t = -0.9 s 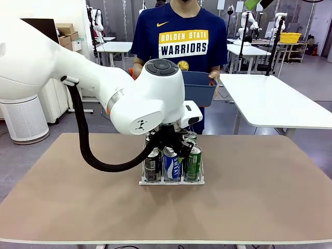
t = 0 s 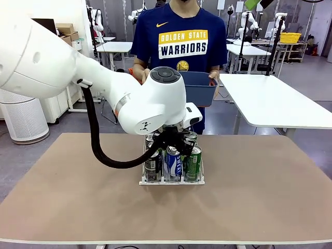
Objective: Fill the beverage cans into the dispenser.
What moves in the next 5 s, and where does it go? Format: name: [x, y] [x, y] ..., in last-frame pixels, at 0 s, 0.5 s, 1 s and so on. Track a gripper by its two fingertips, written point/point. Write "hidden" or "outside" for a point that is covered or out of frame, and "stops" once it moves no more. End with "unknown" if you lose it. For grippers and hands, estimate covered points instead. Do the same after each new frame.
robot's left gripper: [181, 157]/[168, 152] [180, 160]/[167, 156] [181, 161]/[165, 156] [186, 152]/[163, 146] [187, 146]/[163, 138] [187, 148]/[163, 141] [187, 147]/[163, 140] [188, 147]/[165, 139] [145, 127]/[124, 116] [111, 67]/[91, 60] [106, 57]/[85, 49]

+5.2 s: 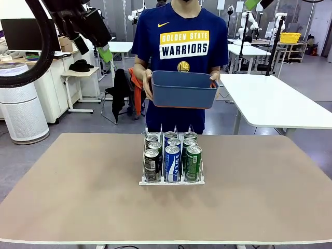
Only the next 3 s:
robot's left gripper: [107, 59]/[86, 52] [124, 52]/[103, 50] [128, 32]/[108, 32] [130, 21]/[110, 20] stops

